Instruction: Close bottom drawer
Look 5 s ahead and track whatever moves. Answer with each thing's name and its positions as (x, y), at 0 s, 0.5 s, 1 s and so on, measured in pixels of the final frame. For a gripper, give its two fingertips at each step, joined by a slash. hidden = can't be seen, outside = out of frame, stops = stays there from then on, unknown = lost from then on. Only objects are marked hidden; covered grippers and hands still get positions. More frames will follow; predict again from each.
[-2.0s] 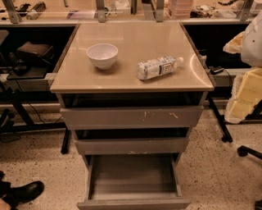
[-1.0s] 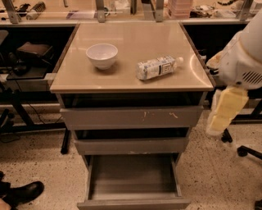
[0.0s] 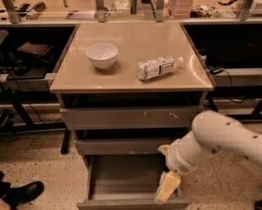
robot gripper with yellow fingers: (159, 149)/(159, 202) (153, 168)/(150, 208) (151, 170)/(148, 208) (150, 178)/(143, 208) (148, 192)/(142, 208) (153, 203)/(147, 208) (154, 203)/(149, 208) (155, 208)/(149, 208) (158, 208)/(151, 208) (162, 208)/(155, 208) (165, 208)/(157, 208)

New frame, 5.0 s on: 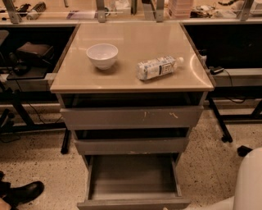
grey drawer: (133, 183) (133, 183) (133, 183) (133, 182) (133, 182) (133, 182) (133, 182) (133, 182) (133, 182) (133, 176) (132, 168)
robot gripper with yellow fingers: (165, 208)/(157, 208) (168, 202)/(158, 208) (170, 197)/(157, 208) (173, 198)/(159, 208) (177, 204)/(162, 208) outside outside outside (153, 208)/(133, 208) (151, 194)/(132, 208) (160, 177)/(139, 196)

